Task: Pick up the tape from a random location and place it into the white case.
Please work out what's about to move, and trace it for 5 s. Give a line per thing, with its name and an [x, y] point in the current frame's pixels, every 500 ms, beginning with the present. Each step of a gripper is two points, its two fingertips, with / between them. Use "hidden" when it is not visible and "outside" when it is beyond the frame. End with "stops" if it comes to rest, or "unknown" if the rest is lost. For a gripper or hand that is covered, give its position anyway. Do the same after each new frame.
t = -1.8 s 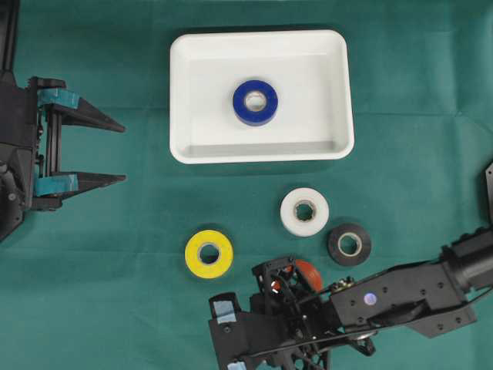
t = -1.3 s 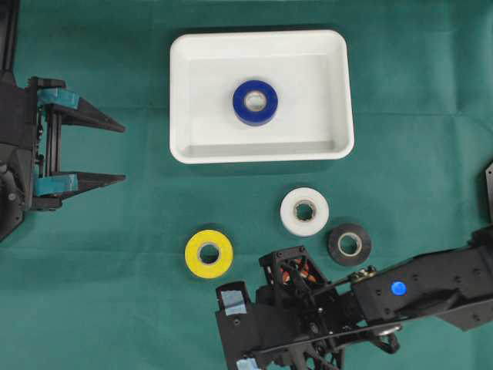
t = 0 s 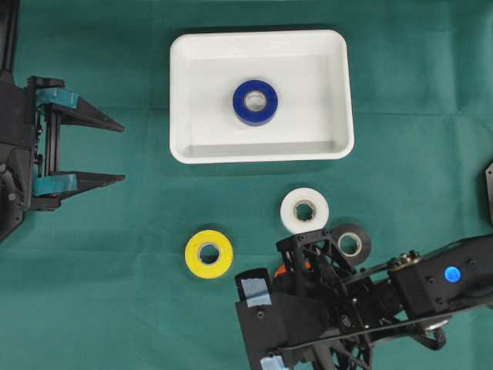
teal tape roll: hidden hidden hidden hidden [269, 269] [262, 162] [271, 78] [295, 64] [332, 59] stops
robot's right gripper: [282, 330]/[278, 305] [282, 330]/[278, 305] [282, 329]/[278, 304] [276, 314]/[272, 289] [265, 256]/[264, 233] [261, 154]/[266, 133] [274, 65]/[283, 46] [285, 60]/[294, 42] [334, 53]/[345, 35] [329, 50]/[339, 32] [329, 51]/[340, 34]

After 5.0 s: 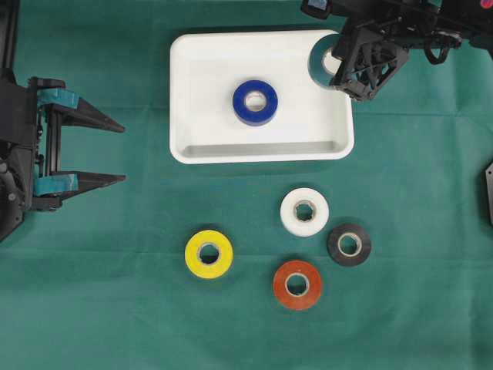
teal tape roll: [333, 61] [333, 61] [323, 74] [307, 95] [302, 107] [302, 110] [300, 111] [300, 111] hidden hidden hidden
robot's right gripper: [329, 51]/[340, 34] [329, 52]/[340, 34] [324, 61]/[334, 43] [301, 93]/[309, 78] [297, 98]/[305, 83] [292, 110]/[314, 68] [299, 93]/[322, 50] [310, 71]/[336, 24] [283, 142]/[297, 89] [305, 158]/[316, 102] [383, 153]/[392, 94]

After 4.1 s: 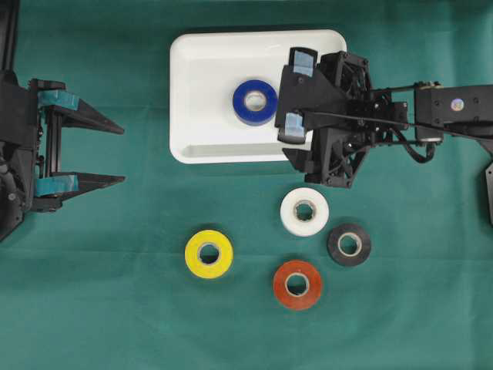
robot's left gripper: [123, 130]/[122, 182] [123, 130]/[122, 182] [124, 130]/[123, 181] [124, 130]/[123, 181] [125, 143]/[121, 195] [125, 168]/[115, 220] [157, 183]/[146, 235] [249, 199]/[240, 253] [341, 214]/[334, 270] [392, 221]/[386, 278] [377, 219]/[373, 274]
robot's right gripper: [280, 152]/[292, 98] [323, 156]/[334, 100] [395, 157]/[403, 99] [401, 180]/[405, 127] [401, 179]/[404, 126] [401, 179]/[404, 126] [401, 179]/[405, 126] [401, 179]/[405, 126] [401, 179]/[405, 126] [401, 177]/[405, 123] [401, 175]/[405, 122]

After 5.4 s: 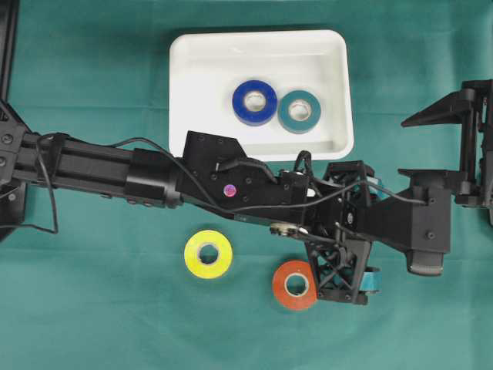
robot's left gripper: [383, 221]/[380, 276] [382, 221]/[379, 276] [380, 221]/[377, 276] [366, 231]/[364, 279] [355, 237]/[354, 281] [354, 240]/[353, 283] [351, 257]/[350, 267] [346, 255]/[346, 265] [363, 249]/[362, 260] [375, 242]/[373, 255] [374, 241]/[373, 254]

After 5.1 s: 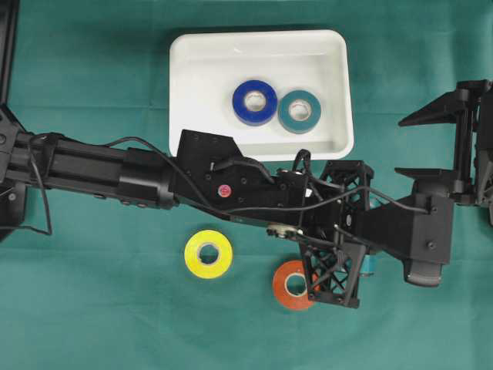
black tape roll: hidden hidden hidden hidden hidden hidden hidden [193, 92] [185, 70] [179, 52] [179, 52]
robot's left gripper: [374, 241]/[373, 254] [374, 242]/[373, 254] [374, 241]/[373, 254] [345, 252]/[343, 265] [281, 258]/[278, 270] [214, 248]/[212, 261] [206, 224]/[206, 236] [206, 138]/[208, 148] [191, 77]/[196, 86] [186, 62]/[191, 71] [186, 62]/[191, 71]

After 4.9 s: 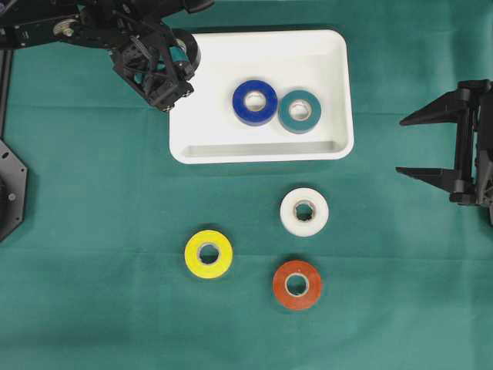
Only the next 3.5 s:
black tape roll: [179, 52] [179, 52] [186, 57] [196, 83] [201, 94] [206, 102] stops
robot's left gripper: [186, 62]/[191, 71] [186, 62]/[191, 71] [194, 65]/[199, 74] [203, 91]/[208, 99] [209, 101]/[213, 109] [207, 94]/[219, 117] [203, 87]/[223, 125] [201, 68]/[224, 110]

